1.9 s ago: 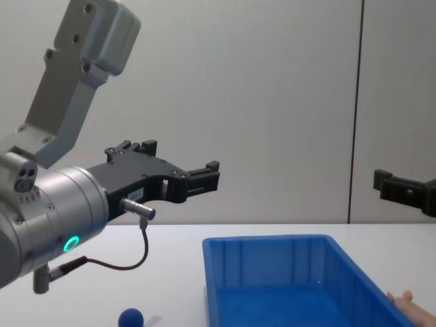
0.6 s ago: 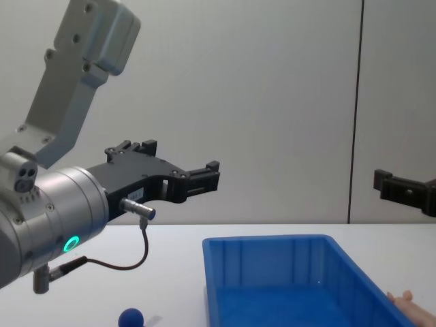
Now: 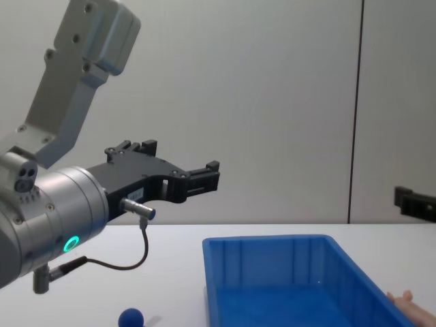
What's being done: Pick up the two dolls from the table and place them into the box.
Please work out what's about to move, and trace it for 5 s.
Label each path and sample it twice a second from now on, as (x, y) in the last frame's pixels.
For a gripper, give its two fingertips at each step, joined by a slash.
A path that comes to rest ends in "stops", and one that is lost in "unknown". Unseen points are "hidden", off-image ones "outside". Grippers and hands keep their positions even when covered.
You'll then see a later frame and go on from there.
brown toy lion: hidden hidden hidden hidden hidden hidden hidden hidden (355, 214) (339, 253) (323, 293)
right gripper: (400, 195)/(435, 187) (434, 232)/(435, 223) outside outside outside outside outside outside (354, 227)/(383, 218) (342, 227)/(384, 215) (329, 226)/(385, 213)

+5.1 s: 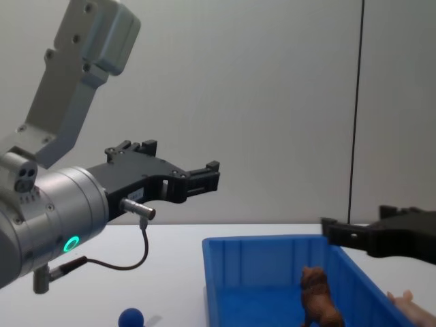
pink toy pig: (416, 315) (416, 315) (416, 315) (416, 315) (416, 315) (416, 304) (388, 260) (348, 229) (292, 281) (263, 320) (263, 320)
right gripper: (327, 226)/(385, 213) (360, 255)/(405, 241) (393, 284)/(424, 270) (409, 314)/(435, 300) outside (411, 320)/(435, 310) (381, 276)/(405, 266) (338, 232)/(364, 222) (286, 231)/(323, 220) (284, 232)/(340, 217) (326, 229)/(380, 217)

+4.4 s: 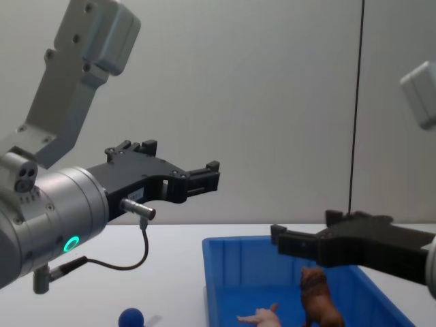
blue rounded toy: (131, 321) (131, 321) (131, 321) (131, 321) (131, 321) (131, 321) (131, 321) (135, 309) (145, 279) (156, 250) (189, 222)
left gripper: (151, 146)/(214, 168) (149, 150)/(212, 171) (147, 153)/(210, 174) (137, 171)/(200, 191) (117, 212)/(180, 228) (104, 255)/(167, 269) (104, 287)/(161, 298) (115, 291)/(161, 299) (128, 263)/(165, 269) (142, 235)/(168, 239) (176, 207)/(199, 211)
right gripper: (276, 233)/(332, 217) (318, 229)/(372, 217) (359, 226)/(412, 217) (386, 224)/(435, 218) (391, 224)/(435, 218) stops

